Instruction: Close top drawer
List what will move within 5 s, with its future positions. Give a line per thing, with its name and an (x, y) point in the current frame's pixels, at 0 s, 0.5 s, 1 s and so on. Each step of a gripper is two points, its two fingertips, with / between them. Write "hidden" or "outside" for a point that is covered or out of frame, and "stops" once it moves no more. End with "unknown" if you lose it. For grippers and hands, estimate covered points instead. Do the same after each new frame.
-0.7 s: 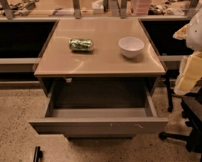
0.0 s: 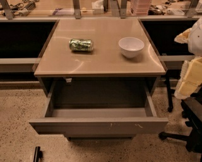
gray drawer: (99, 106) (99, 106) (99, 106) (99, 106) (99, 106) (99, 106) (99, 106) (99, 106) (99, 106) (100, 99) (99, 93)
robot gripper with yellow fingers: (175, 40)/(177, 97) (174, 66)/(171, 114) (174, 91)/(165, 131) (169, 97)/(165, 119) (164, 103)/(165, 107) (163, 111)/(163, 114) (157, 131)/(157, 134) (147, 134)/(147, 137) (137, 137)/(137, 139) (136, 129)/(137, 131) (136, 119)/(136, 121)

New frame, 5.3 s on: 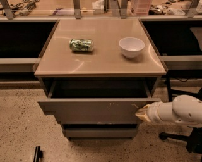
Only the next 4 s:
gray drawer: (99, 90) (99, 86) (99, 83) stops
robot gripper with yellow fingers: (136, 113)/(136, 115) (138, 105)/(138, 107) (140, 100)/(140, 102) (141, 103)/(141, 105) (140, 111)/(139, 113) (139, 111)/(139, 113) (139, 111)/(139, 113) (140, 109)/(138, 115) (143, 104)/(135, 119)

